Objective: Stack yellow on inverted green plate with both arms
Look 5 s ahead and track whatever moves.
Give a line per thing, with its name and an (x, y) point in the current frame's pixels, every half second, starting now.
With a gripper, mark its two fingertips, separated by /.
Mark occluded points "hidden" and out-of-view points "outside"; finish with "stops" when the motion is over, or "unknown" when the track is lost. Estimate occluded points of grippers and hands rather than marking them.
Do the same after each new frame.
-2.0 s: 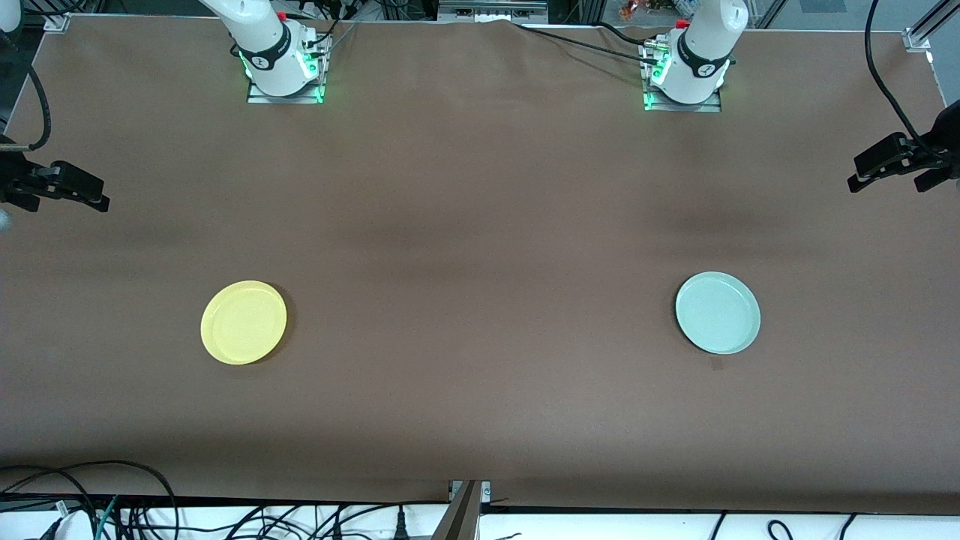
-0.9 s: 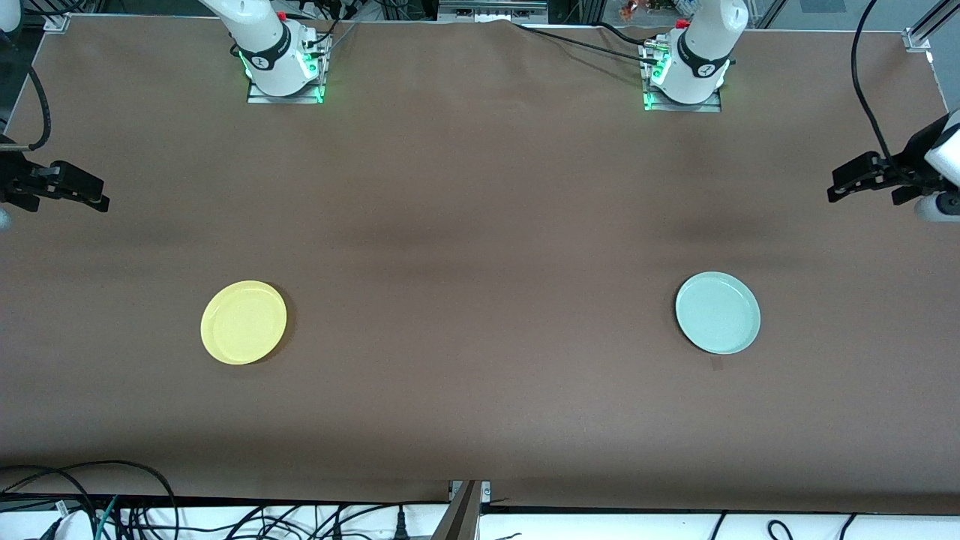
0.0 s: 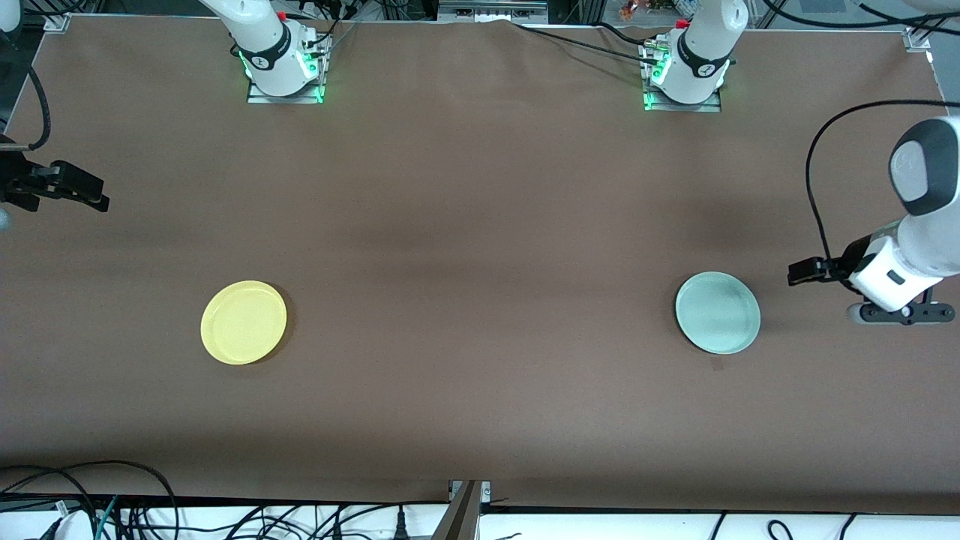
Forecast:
robot's left gripper: (790, 281)/(840, 281) (768, 308)/(815, 308) (747, 327)/(791, 326) (736, 322)/(777, 321) (736, 322)/(776, 321) (734, 321)/(772, 321) (739, 321)/(779, 320) (748, 315)/(777, 314) (746, 316)/(766, 316) stops
robot's right gripper: (39, 205)/(103, 206) (39, 205)/(103, 206) (39, 205)/(103, 206) (39, 205)/(103, 206) (39, 205)/(103, 206) (39, 205)/(103, 206) (39, 205)/(103, 206) (45, 211)/(108, 211) (59, 221)/(119, 222) (62, 232)/(120, 234) (104, 279)/(155, 281)

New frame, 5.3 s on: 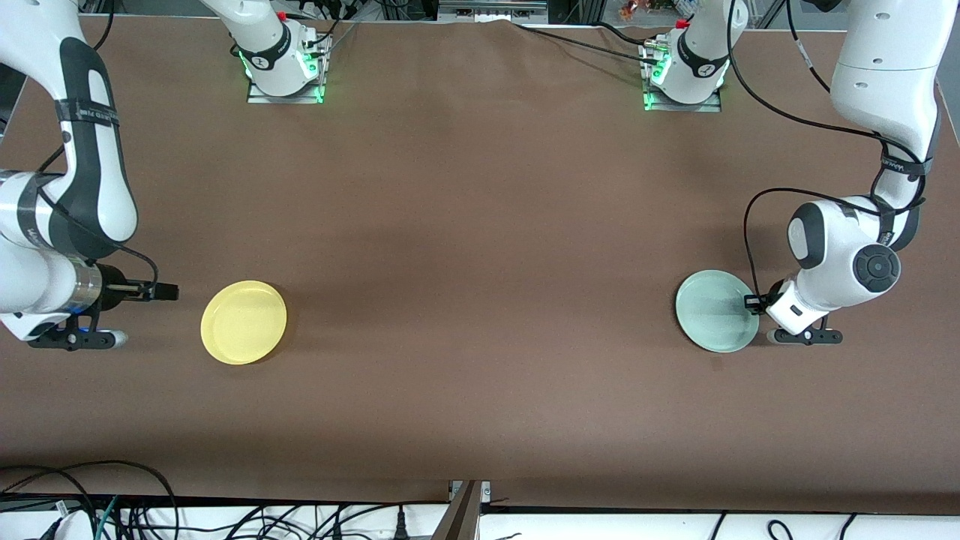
yellow plate: (243, 322) (243, 322) (243, 322) (243, 322) (243, 322) (243, 322) (241, 321) (241, 320) (231, 319) (228, 314) (252, 304)
pale green plate: (717, 310) (711, 313) (702, 329) (644, 325) (587, 319) (551, 314) (533, 317) (524, 314) (513, 298) (503, 287) (493, 287)
robot's left gripper: (752, 311)/(755, 311) (749, 316)/(751, 316) (749, 333)/(750, 334) (697, 328)/(699, 328) (617, 303)/(618, 304) (558, 290)/(559, 290) (552, 305)/(553, 305) (535, 296)/(536, 296) (524, 278)/(525, 277) (500, 255)/(506, 251) (462, 234)/(485, 219)
robot's right gripper: (126, 292)/(174, 294) (154, 301)/(195, 306) (170, 315)/(209, 319) (181, 312)/(217, 318) (179, 311)/(215, 316) (187, 311)/(217, 315) (199, 312)/(211, 313) (205, 313)/(206, 313) (193, 318)/(194, 318) (174, 311)/(175, 311) (206, 304)/(207, 304)

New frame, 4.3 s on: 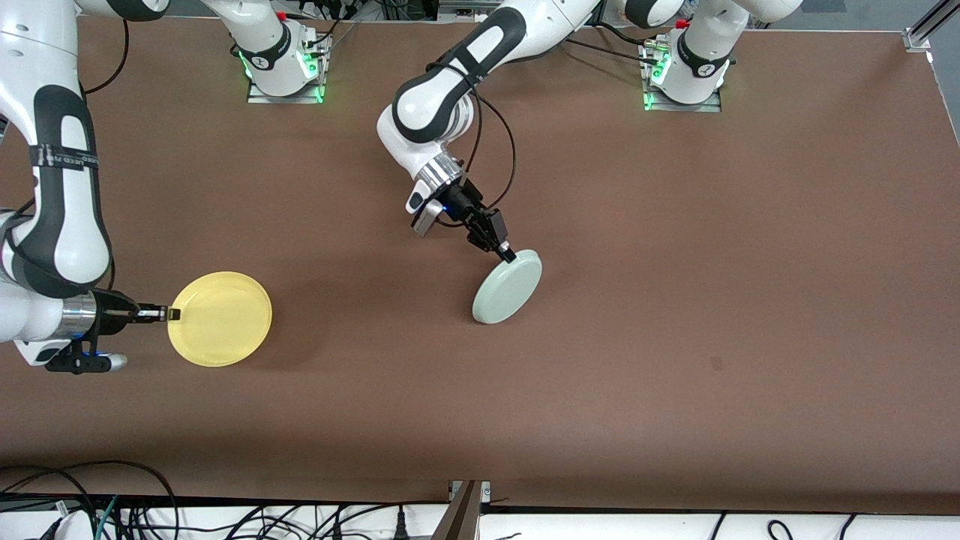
yellow plate: (219, 318) (243, 308) (270, 300) (307, 297) (369, 291) (444, 275) (480, 268) (489, 272) stops
robot's left gripper: (512, 262)/(514, 260) (479, 244)/(495, 232) (440, 231)/(471, 221) (451, 273)/(492, 262) (529, 320)/(574, 305) (642, 296)/(696, 287) (751, 235)/(811, 231) (780, 211)/(838, 211) (796, 216)/(854, 217) (792, 217)/(851, 220) (813, 228)/(872, 230)
robot's right gripper: (176, 314)/(177, 314) (195, 307)/(196, 307) (221, 297)/(222, 297) (264, 292)/(265, 292) (320, 288)/(321, 288) (413, 264)/(414, 264) (446, 260)/(447, 260) (452, 265)/(453, 265) (450, 268)/(451, 268) (426, 279)/(449, 282) (302, 289)/(345, 290)

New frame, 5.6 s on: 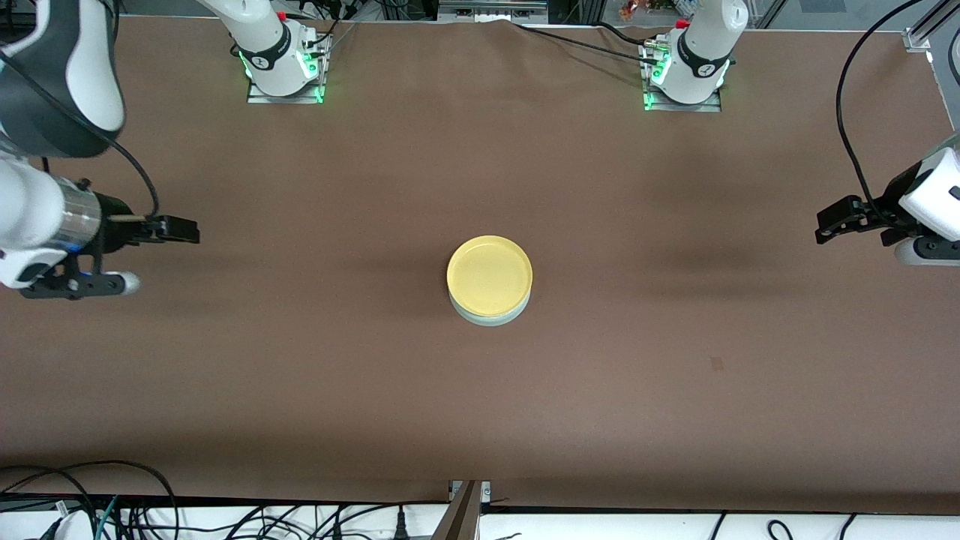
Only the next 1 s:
robot's right gripper: (140, 239)/(195, 237) (84, 201)/(146, 200) (57, 159)/(118, 161)

